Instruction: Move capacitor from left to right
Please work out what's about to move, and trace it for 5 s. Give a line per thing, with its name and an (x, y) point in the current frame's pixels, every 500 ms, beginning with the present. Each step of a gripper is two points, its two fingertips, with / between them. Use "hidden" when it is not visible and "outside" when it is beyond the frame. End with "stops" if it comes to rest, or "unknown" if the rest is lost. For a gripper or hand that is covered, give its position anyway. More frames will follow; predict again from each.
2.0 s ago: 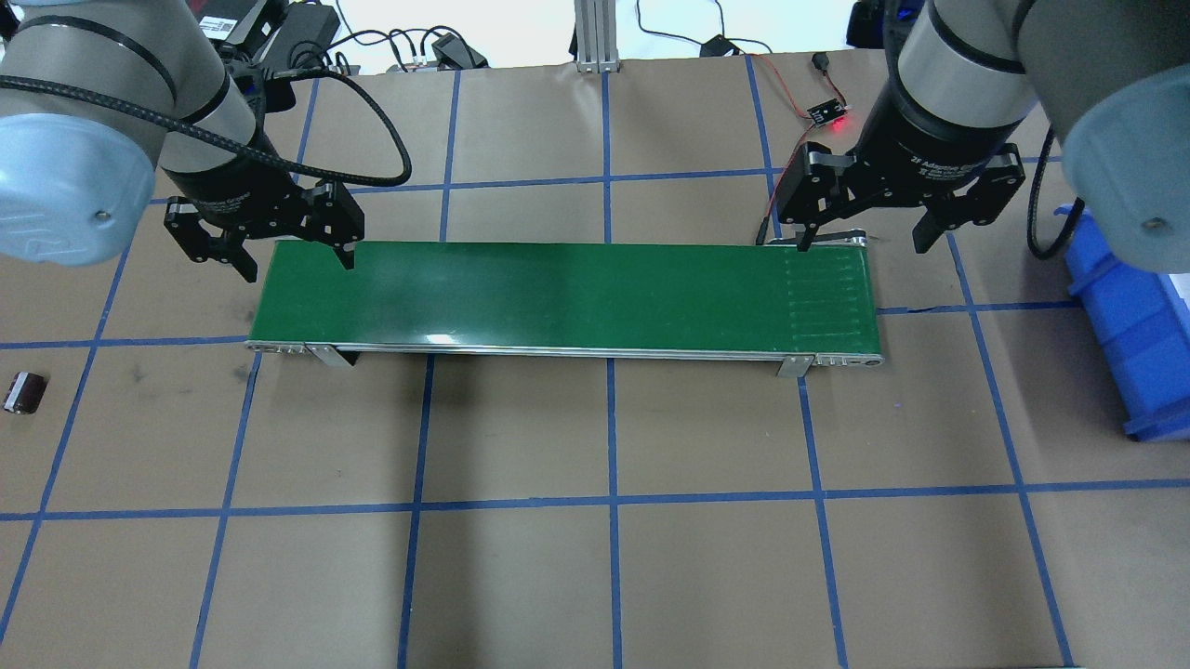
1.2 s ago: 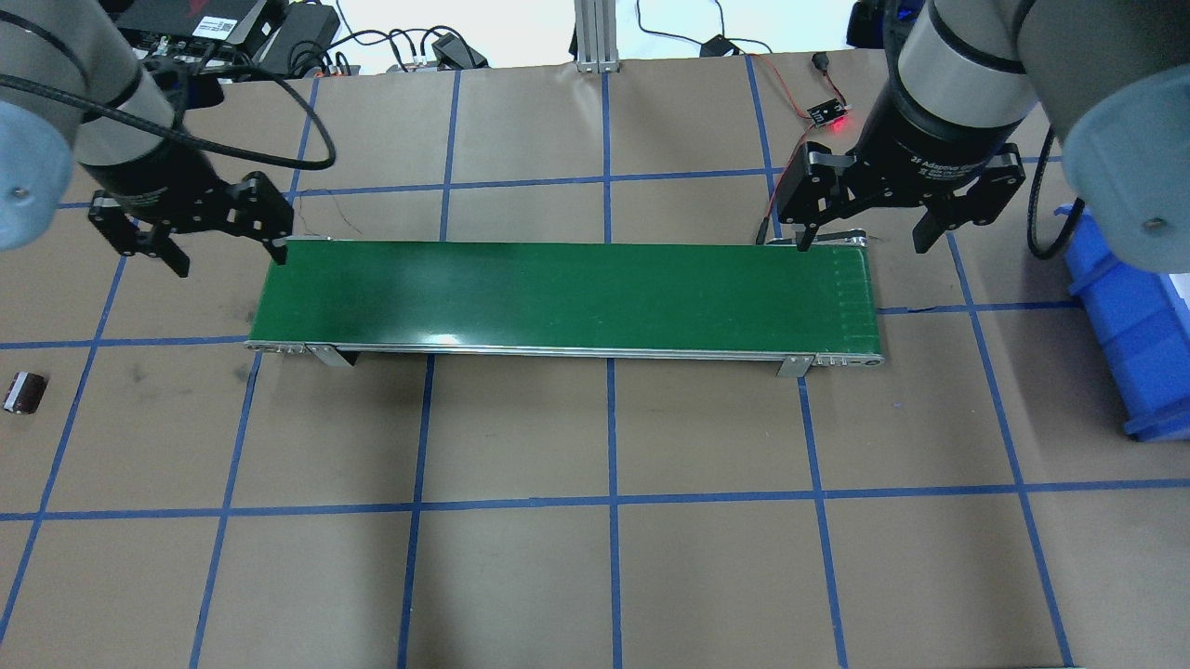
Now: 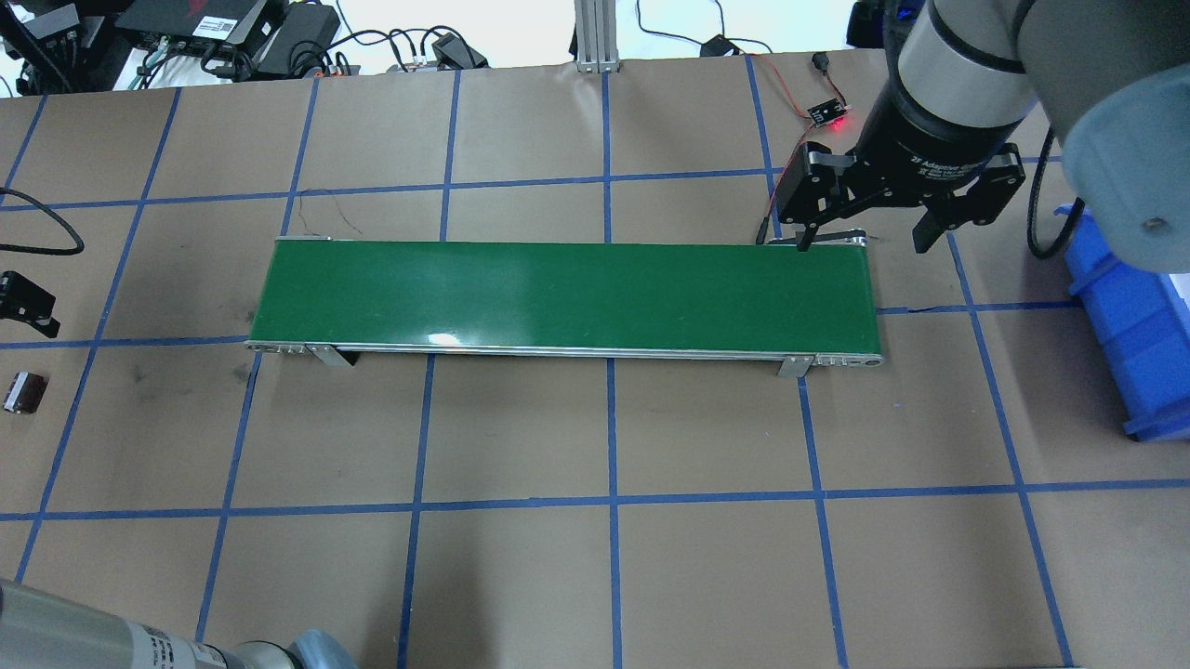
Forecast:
small black capacitor: (24, 392) (24, 392) (24, 392) (24, 392) (24, 392) (24, 392) (48, 361) (92, 303) (152, 277) (226, 277) (273, 282)
robot's left gripper: outside/(49, 330) outside/(52, 357) outside/(36, 379) outside/(45, 385) outside/(41, 396) (5, 398)/(38, 401) (1, 394)/(23, 396) (33, 320)/(57, 323) (165, 256)/(189, 261) (234, 269)/(255, 272) (262, 284)/(282, 286)

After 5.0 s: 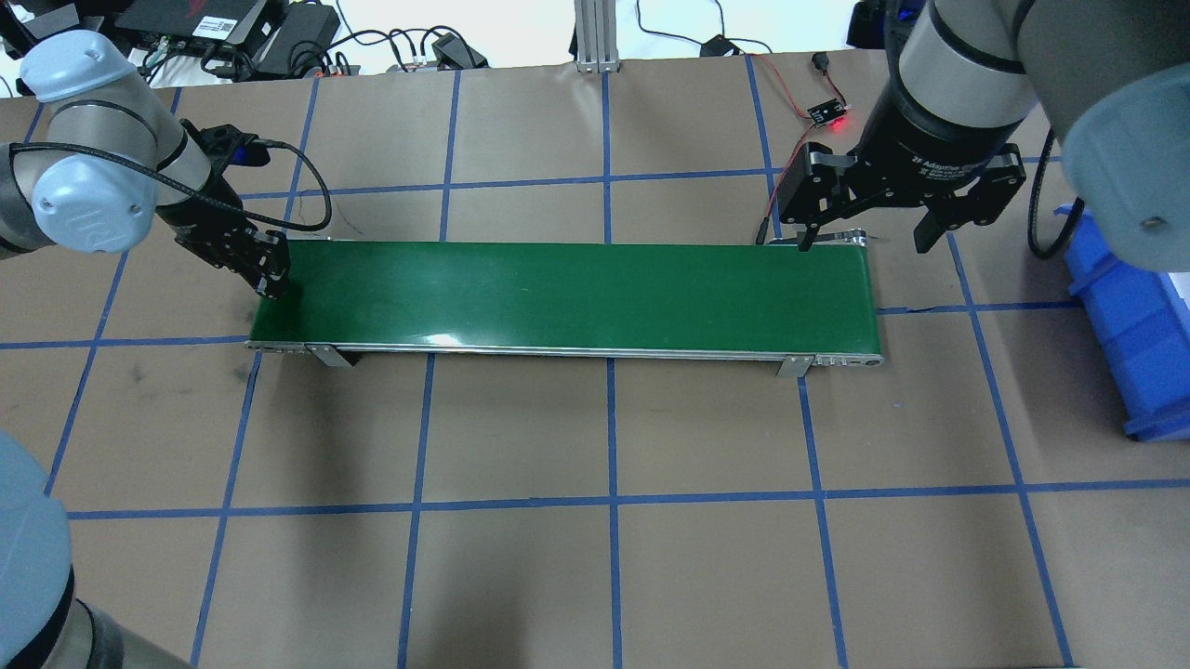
small black capacitor: (271, 282) (292, 282) (324, 282) (357, 281) (386, 282) (421, 282) (453, 284) (485, 284) (520, 284) (554, 284) (590, 284)
robot's left gripper: (261, 283)/(281, 286) (278, 286)/(299, 289) (254, 266)/(313, 273) (231, 234)/(314, 237) (216, 243)/(305, 239) (214, 247)/(303, 243) stops
robot's right gripper: (805, 241)/(913, 244) (805, 240)/(912, 243) (805, 241)/(912, 243) (805, 243)/(912, 245) (787, 255)/(884, 252) (757, 262)/(839, 260) (747, 280)/(822, 279) (757, 288)/(828, 293) (756, 282)/(826, 288) (757, 264)/(828, 270) (754, 266)/(825, 273)

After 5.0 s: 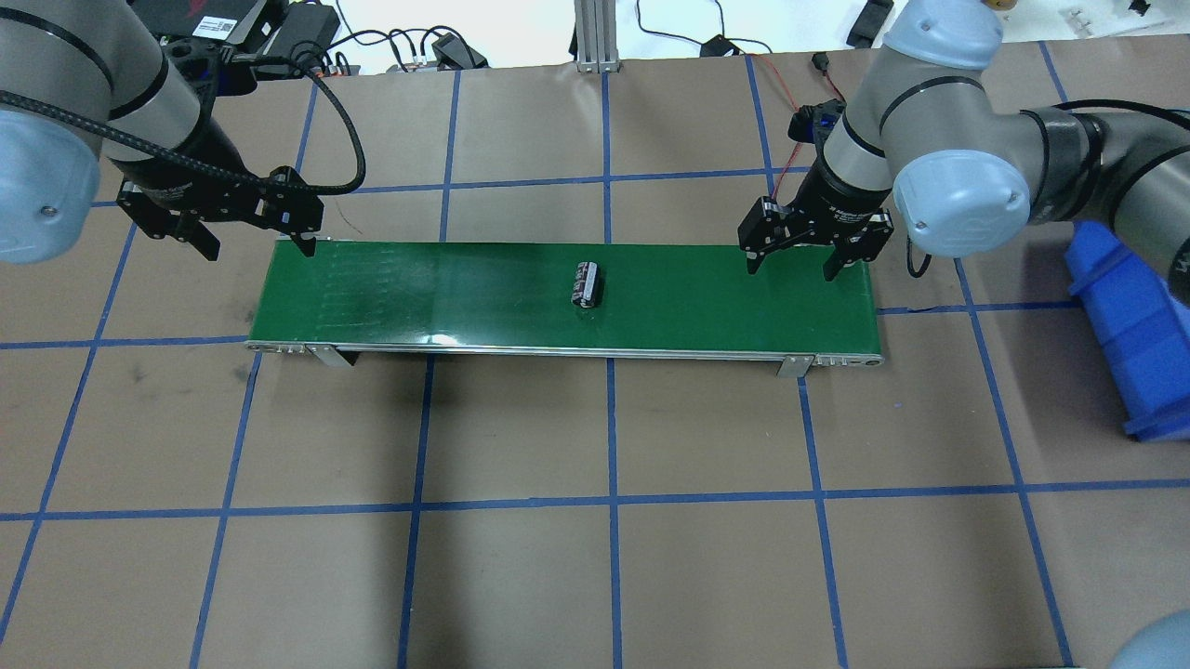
small black capacitor: (588, 284) (621, 284) (655, 284) (687, 284) (718, 285) (749, 286) (803, 273) (874, 248) (996, 229) (1162, 232) hidden
robot's right gripper: (754, 266)/(825, 273) (748, 266)/(819, 277) (713, 272)/(784, 284) (706, 276)/(777, 288) (713, 276)/(784, 287) (720, 276)/(787, 283) (755, 286)/(789, 286) (798, 257)/(823, 254) (964, 227)/(991, 221) (1175, 236)/outside outside

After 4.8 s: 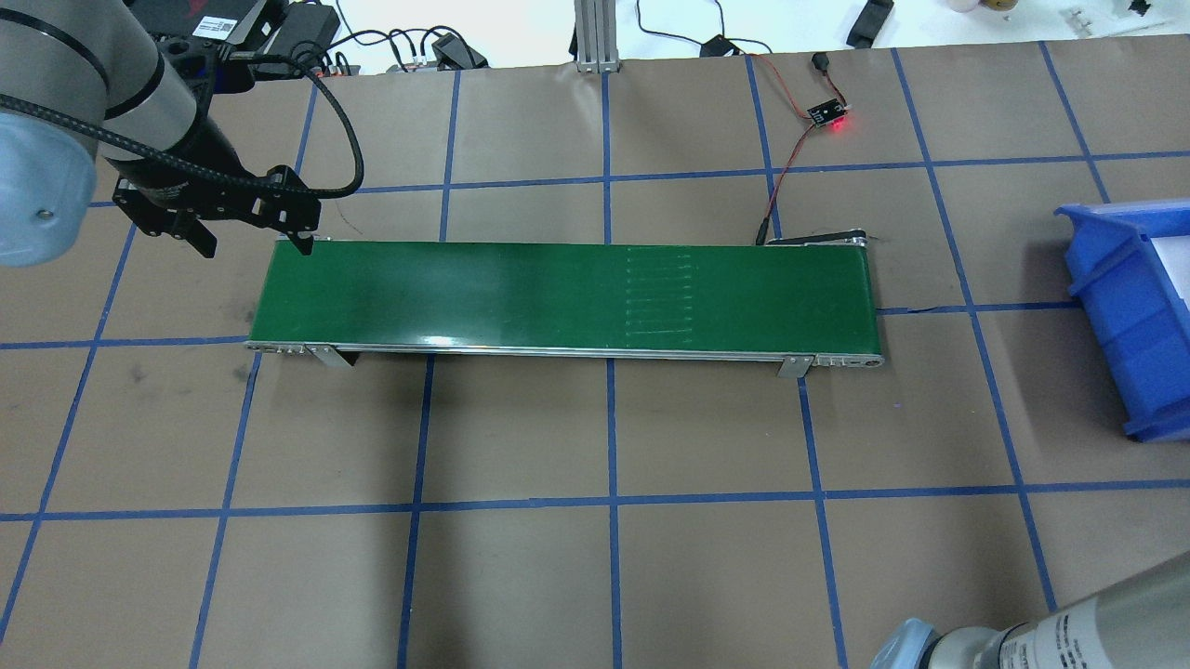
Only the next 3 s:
robot's right gripper: outside (1186, 293)/outside outside outside (1050, 223)/(1145, 204) (839, 214)/(941, 200) (804, 214)/(907, 201)

